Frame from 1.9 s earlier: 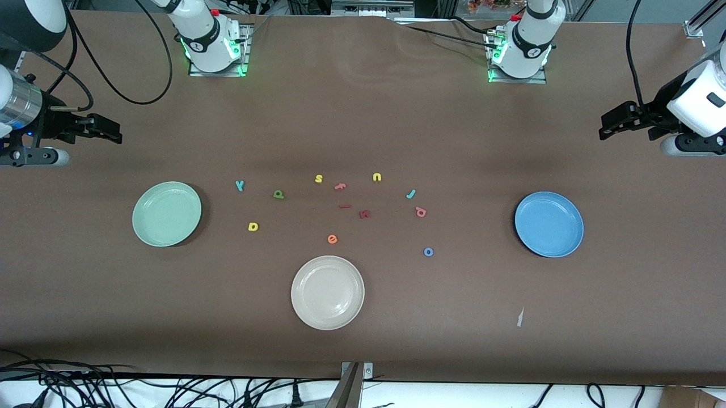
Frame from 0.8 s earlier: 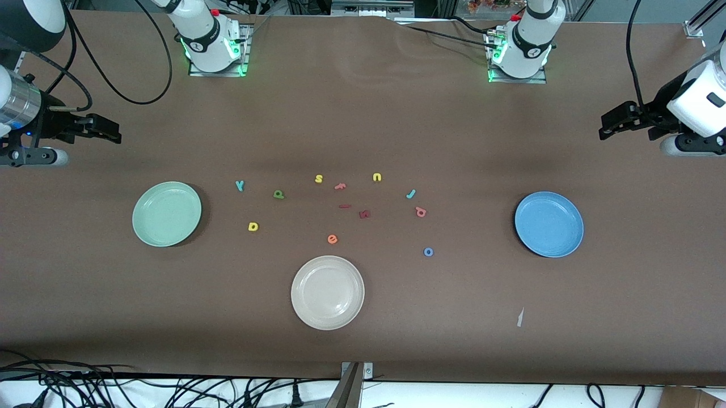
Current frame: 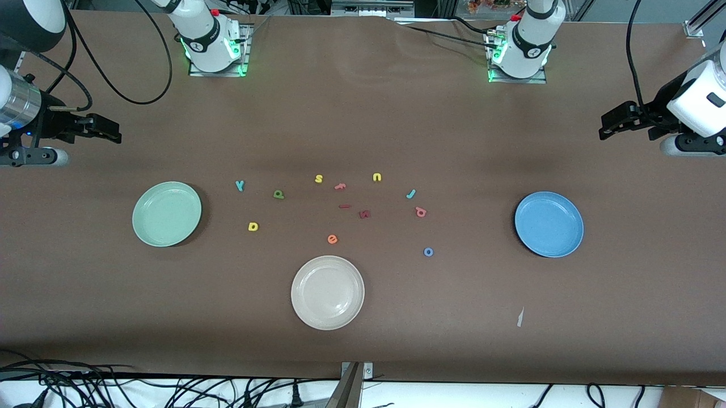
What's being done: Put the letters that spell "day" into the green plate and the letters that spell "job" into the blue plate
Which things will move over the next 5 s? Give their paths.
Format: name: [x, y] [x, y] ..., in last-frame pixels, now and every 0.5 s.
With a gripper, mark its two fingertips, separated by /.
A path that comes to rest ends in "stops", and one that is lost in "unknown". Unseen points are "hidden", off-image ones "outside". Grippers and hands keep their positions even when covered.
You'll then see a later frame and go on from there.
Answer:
robot's left gripper: [602, 134]/[647, 135] [601, 131]/[646, 131] [601, 131]/[645, 131] [598, 131]/[642, 131] [562, 149]/[604, 153] [506, 166]/[544, 174] [434, 186]/[467, 194] [408, 182]/[436, 191] [399, 184]/[426, 193] [398, 186]/[420, 193] [408, 191]/[411, 192]

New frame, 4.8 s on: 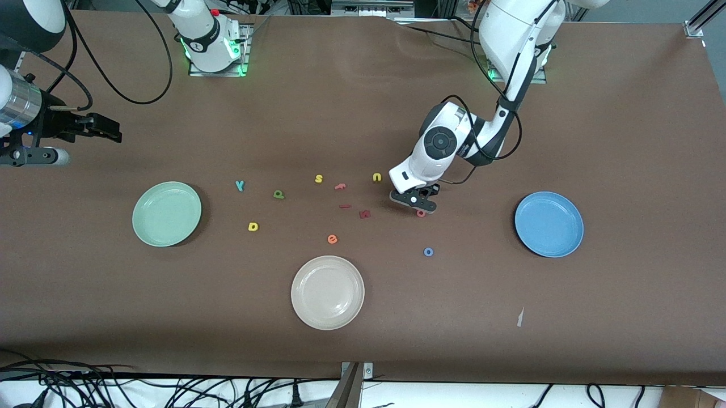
robot's left gripper: [404, 189]/[414, 193] [412, 194]/[416, 195] [478, 203]/[482, 204] [532, 201]/[535, 202] [528, 200]/[531, 201] [526, 199]/[536, 202] [505, 198]/[525, 204] [437, 190]/[458, 197] [409, 197]/[429, 203] [404, 209]/[425, 214] [405, 210]/[425, 215]
robot's right gripper: [77, 139]/[119, 139] [77, 139]/[119, 139] [77, 139]/[119, 139] [77, 139]/[119, 139] [77, 138]/[119, 138] [100, 141]/[141, 138] [119, 142]/[160, 137] [151, 149]/[191, 145] [193, 170]/[229, 166] [228, 179]/[260, 175] [250, 187]/[280, 180]

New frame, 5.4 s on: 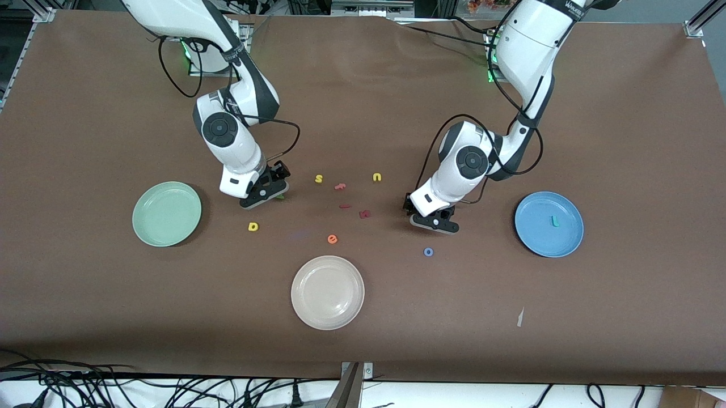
robot's left gripper: [408, 211]/[427, 216] [416, 214]/[426, 217] [425, 217]/[435, 219] [485, 223]/[494, 225] [526, 219]/[535, 223] [527, 213]/[543, 220] [479, 214]/[500, 224] [437, 228]/[458, 237] [429, 233]/[450, 241] [414, 239]/[436, 247] [416, 247]/[438, 255]
robot's right gripper: [254, 196]/[282, 183] [260, 202]/[282, 182] [268, 204]/[285, 182] [271, 204]/[284, 186] [274, 202]/[282, 190] [276, 200]/[281, 193] [275, 201]/[280, 194] [243, 196]/[252, 190] [196, 203]/[205, 200] [173, 210]/[187, 208] [183, 208]/[215, 206]

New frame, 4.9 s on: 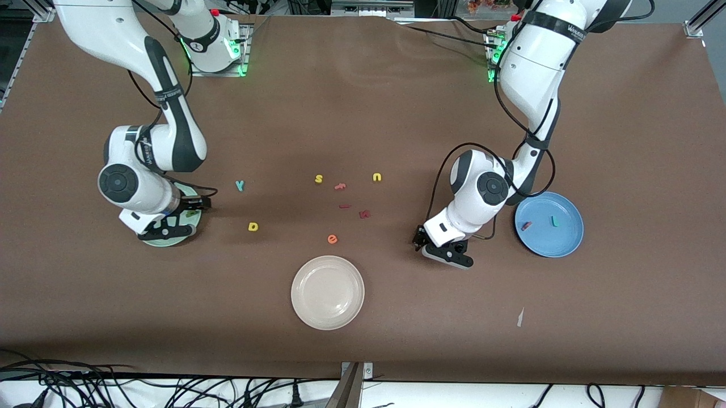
robot's left gripper: [417, 247]/[438, 255] [416, 248]/[434, 254] [422, 250]/[432, 254] [423, 251]/[432, 255] [473, 251]/[482, 255] [540, 217]/[548, 221] [546, 206]/[560, 212] [546, 202]/[575, 214] [564, 193]/[597, 207] [621, 141]/[666, 159] [612, 120]/[658, 134]
robot's right gripper: [175, 210]/[204, 208] [205, 197]/[236, 197] [215, 189]/[244, 188] [224, 187]/[248, 186] [232, 188]/[247, 187] [238, 188]/[242, 188] [221, 191]/[225, 191] [181, 202]/[186, 202] [172, 214]/[184, 213] [182, 217]/[212, 218] [216, 221]/[244, 227]

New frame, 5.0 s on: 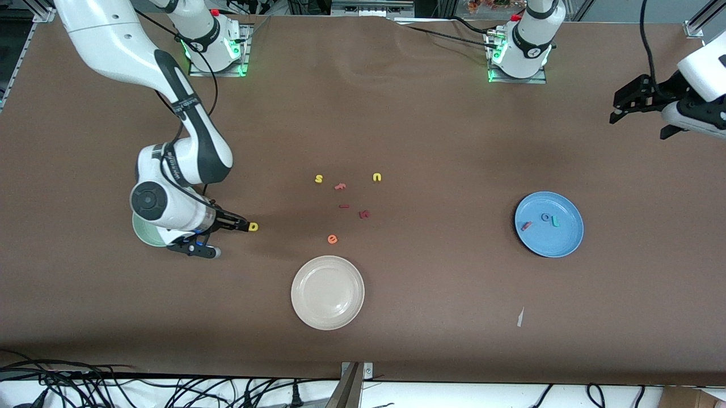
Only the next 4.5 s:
yellow letter d: [253, 227] hidden hidden hidden hidden [189, 218] [182, 215] [173, 213] stops
robot's right gripper: [216, 221]/[245, 228] [235, 224]/[262, 231] [240, 227]/[260, 231] [247, 229]/[255, 231] [240, 227]/[248, 229] [187, 224]/[196, 224] [167, 214]/[182, 213] [144, 200]/[178, 197] [125, 181]/[163, 175] [63, 141]/[107, 137]

